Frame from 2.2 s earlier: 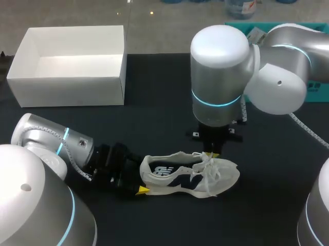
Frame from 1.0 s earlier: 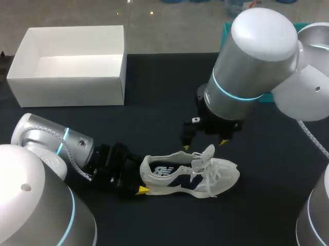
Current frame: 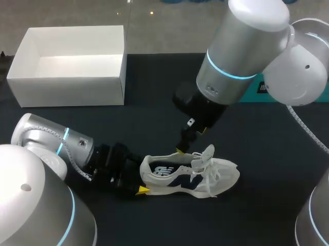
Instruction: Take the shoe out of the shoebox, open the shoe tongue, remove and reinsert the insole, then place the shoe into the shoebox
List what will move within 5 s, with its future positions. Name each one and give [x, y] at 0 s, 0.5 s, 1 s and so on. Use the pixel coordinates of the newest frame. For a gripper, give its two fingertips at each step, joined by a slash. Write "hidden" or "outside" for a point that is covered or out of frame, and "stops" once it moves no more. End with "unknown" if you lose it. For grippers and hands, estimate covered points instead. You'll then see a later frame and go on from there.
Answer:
robot's right gripper: [182, 153]/[198, 133] [181, 155]/[184, 132] [182, 154]/[185, 137] [178, 156]/[178, 156] [177, 160]/[177, 160] [177, 163]/[177, 163] [177, 162]/[177, 162] [182, 160]/[182, 160] [181, 160]/[181, 160] [177, 164]/[178, 162] [175, 168]/[177, 160]

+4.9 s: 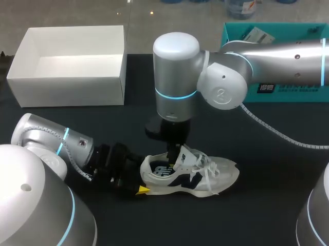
robot's right gripper: [175, 168]/[178, 160] [172, 175]/[174, 169] [173, 172]/[173, 172] [172, 164]/[173, 164] [176, 161]/[176, 161] [177, 164]/[179, 158] [176, 162]/[178, 155] [173, 162]/[175, 156] [173, 165]/[175, 158] stops

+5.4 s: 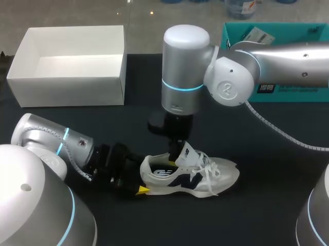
robot's right gripper: [174, 166]/[177, 159] [173, 167]/[176, 159] [173, 169]/[176, 161] [169, 181]/[172, 173] [172, 177]/[172, 176] [172, 174]/[172, 174] [175, 166]/[175, 166] [178, 162]/[178, 162] [173, 166]/[173, 166] [172, 171]/[174, 163] [170, 180]/[172, 173]

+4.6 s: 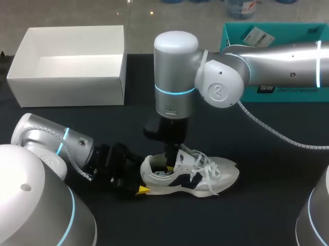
robot's right gripper: [172, 171]/[175, 164] [170, 180]/[172, 173] [172, 176]/[172, 176] [172, 177]/[172, 177] [172, 176]/[172, 176] [175, 172]/[175, 172] [178, 164]/[178, 164] [174, 161]/[174, 161] [169, 165]/[169, 165] [171, 166]/[172, 164] [171, 168]/[174, 162]

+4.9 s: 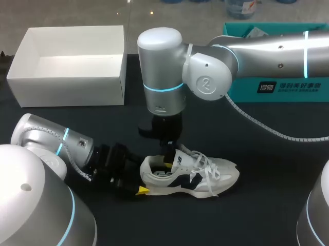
robot's right gripper: [171, 168]/[173, 162] [170, 173]/[172, 168] [169, 175]/[169, 175] [168, 176]/[168, 176] [166, 177]/[166, 177] [166, 171]/[166, 171] [169, 164]/[169, 164] [172, 164]/[172, 164] [169, 168]/[171, 160] [167, 171]/[170, 162] [167, 173]/[170, 163]

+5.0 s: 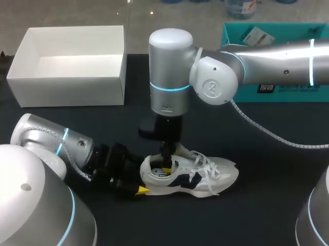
black insole with white logo: [188, 175] [187, 175] [187, 175] [187, 174] [188, 171] [188, 166] [185, 161] [176, 156] [166, 146] [159, 133] [158, 134]
robot's right gripper: [167, 173]/[170, 163] [164, 181]/[166, 173] [163, 178]/[164, 178] [162, 174]/[163, 174] [167, 163]/[167, 162] [175, 153]/[175, 152] [169, 144]/[169, 144] [158, 143]/[159, 142] [150, 124]/[150, 123] [145, 111]/[145, 110] [144, 112]/[144, 111]

